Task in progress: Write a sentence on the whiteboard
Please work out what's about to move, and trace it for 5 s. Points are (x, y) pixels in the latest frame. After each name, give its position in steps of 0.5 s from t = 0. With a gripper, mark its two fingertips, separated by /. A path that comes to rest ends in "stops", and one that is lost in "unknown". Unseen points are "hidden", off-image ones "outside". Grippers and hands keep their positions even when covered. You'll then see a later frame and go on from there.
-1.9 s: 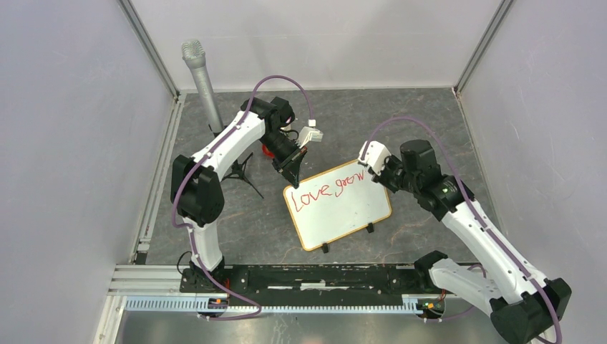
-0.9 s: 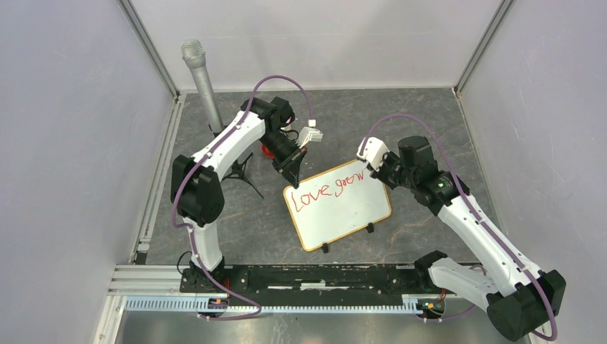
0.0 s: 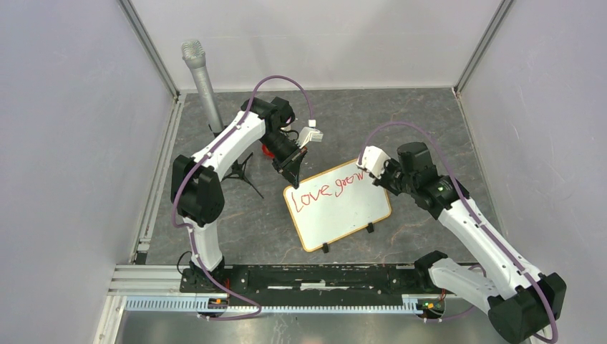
red whiteboard marker: (377, 177) (375, 183) (368, 191) (358, 197) (348, 203) (345, 213) (343, 215) (343, 214) (343, 214) (339, 212) (339, 217)
robot's left gripper: (298, 187)/(298, 187) (298, 186)/(299, 187) (298, 171)/(304, 181) (284, 168)/(294, 184) (263, 180)/(276, 192) (266, 191)/(278, 200) (274, 193)/(284, 200) (277, 192)/(287, 201) (280, 183)/(290, 196) (298, 178)/(305, 186) (304, 184)/(308, 188)
robot's right gripper: (380, 177)/(381, 176) (371, 182)/(371, 181) (364, 189)/(364, 187) (359, 191)/(360, 189) (345, 201)/(345, 200) (344, 212)/(344, 211) (341, 214)/(341, 213) (342, 213)/(342, 212) (342, 213)/(342, 212) (338, 210)/(338, 208) (332, 217)/(332, 216)

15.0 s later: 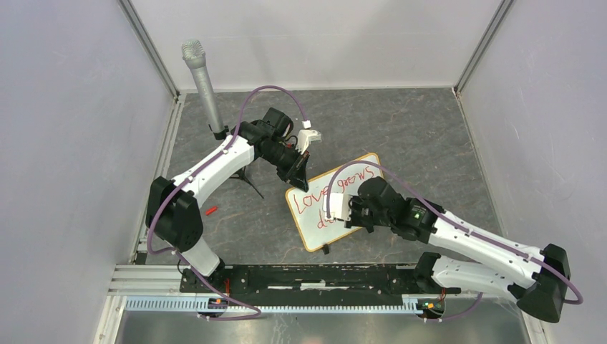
red whiteboard marker: (340, 219) (343, 214) (345, 213) (344, 220) (345, 219) (347, 215) (347, 215) (347, 217) (350, 211) (351, 210) (348, 219)
robot's right gripper: (344, 212)/(344, 210) (348, 205)/(349, 203) (349, 207)/(349, 205) (351, 216)/(351, 215) (354, 213)/(354, 211) (354, 209)/(354, 207) (356, 208)/(356, 206) (359, 209)/(359, 207) (361, 201)/(362, 200) (361, 203)/(361, 201) (361, 217)/(361, 216)

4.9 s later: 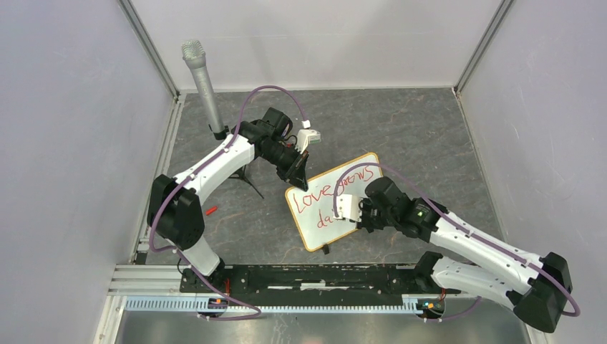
red whiteboard marker: (348, 219) (350, 220) (351, 222) (351, 221) (356, 222) (357, 217) (358, 210) (360, 205) stops
robot's left gripper: (307, 189)/(308, 189) (307, 189)/(308, 189) (307, 189)/(308, 189) (307, 189)/(308, 189) (307, 188)/(308, 189) (300, 172)/(308, 182) (277, 158)/(284, 174) (222, 209)/(232, 223) (195, 227)/(207, 236) (204, 212)/(213, 220) (209, 208)/(215, 215)
robot's right gripper: (361, 215)/(361, 214) (357, 222)/(357, 221) (359, 217)/(360, 215) (367, 213)/(368, 212) (368, 213)/(368, 211) (360, 207)/(360, 205) (360, 201)/(360, 199) (363, 197)/(363, 195) stops

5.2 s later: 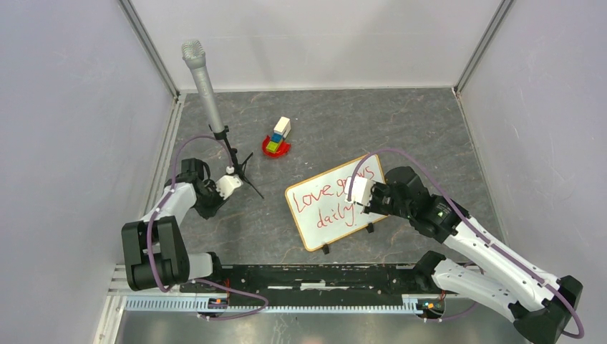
red whiteboard marker: (360, 201) (360, 201) (359, 201) (352, 183) (347, 177) (340, 189) stops
robot's left gripper: (211, 212)/(213, 214) (228, 225)/(228, 225) (238, 215)/(238, 215) (266, 203)/(266, 203) (285, 186)/(285, 186) (296, 192)/(296, 192) (301, 194)/(301, 194) (302, 194)/(302, 194) (303, 194)/(303, 194) (311, 192)/(311, 192) (313, 193)/(313, 194)
robot's right gripper: (364, 195)/(364, 194) (364, 196)/(364, 195) (362, 197)/(363, 195) (348, 186)/(348, 185) (337, 174)/(338, 173) (330, 185)/(330, 184) stops

